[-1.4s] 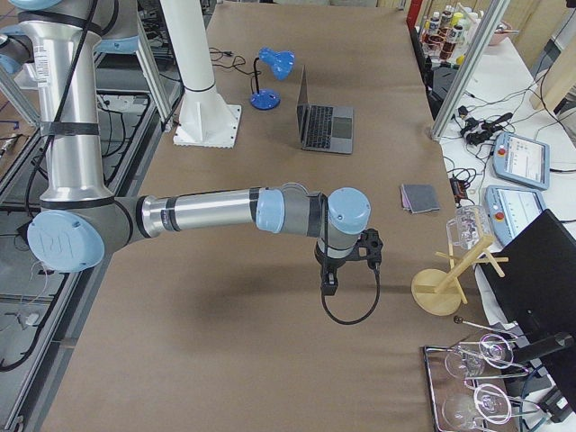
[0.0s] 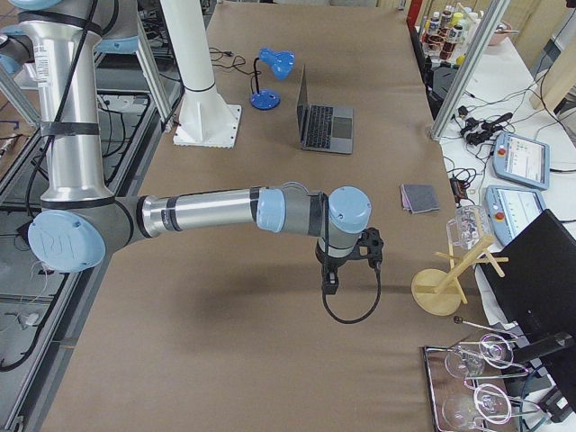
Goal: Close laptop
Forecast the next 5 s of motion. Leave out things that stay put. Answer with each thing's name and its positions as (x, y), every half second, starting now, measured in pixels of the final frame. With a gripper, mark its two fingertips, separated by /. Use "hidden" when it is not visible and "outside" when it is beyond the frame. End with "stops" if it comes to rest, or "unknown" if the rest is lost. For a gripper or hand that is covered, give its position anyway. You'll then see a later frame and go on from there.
left gripper: (329, 293)/(330, 290) (332, 290)/(333, 286) (335, 286)/(336, 283) (338, 282)/(339, 279) (342, 274)/(342, 271) (345, 267)/(345, 263) (336, 222)/(335, 219) (325, 176)/(323, 173) (314, 160)/(312, 158) (302, 144)/(301, 142) (294, 130)/(292, 128)
right gripper: outside outside outside outside outside (341, 10)/(343, 10) (335, 31)/(338, 31) (328, 53)/(330, 53) (314, 60)/(317, 60) (301, 67)/(304, 68) (291, 72)/(294, 73)

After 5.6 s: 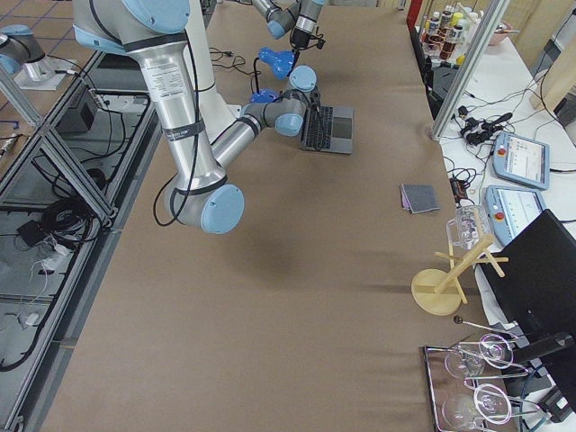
left gripper: (292, 118)/(290, 116) (298, 110)/(296, 108) (312, 112)/(310, 110) (325, 114)/(323, 112) (336, 118)/(335, 116) (342, 129)/(340, 127) (347, 139)/(346, 138) (359, 128)/(358, 126) (370, 138)/(368, 136) (376, 201)/(375, 198) (382, 265)/(382, 261)
right gripper: (289, 73)/(292, 74) (294, 75)/(297, 76) (308, 78)/(311, 78) (322, 81)/(325, 81) (333, 86)/(336, 86) (337, 97)/(340, 97) (341, 108)/(344, 108) (350, 89)/(352, 89) (356, 76)/(358, 75) outside outside

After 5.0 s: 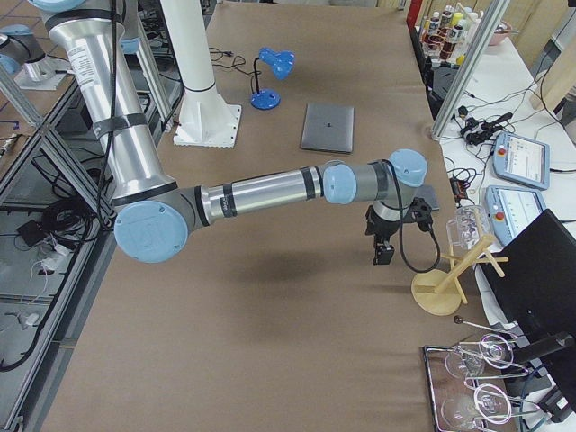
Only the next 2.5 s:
left gripper: (382, 265)/(382, 261) (366, 280)/(367, 276) (351, 295)/(352, 291) (338, 308)/(339, 304) stops

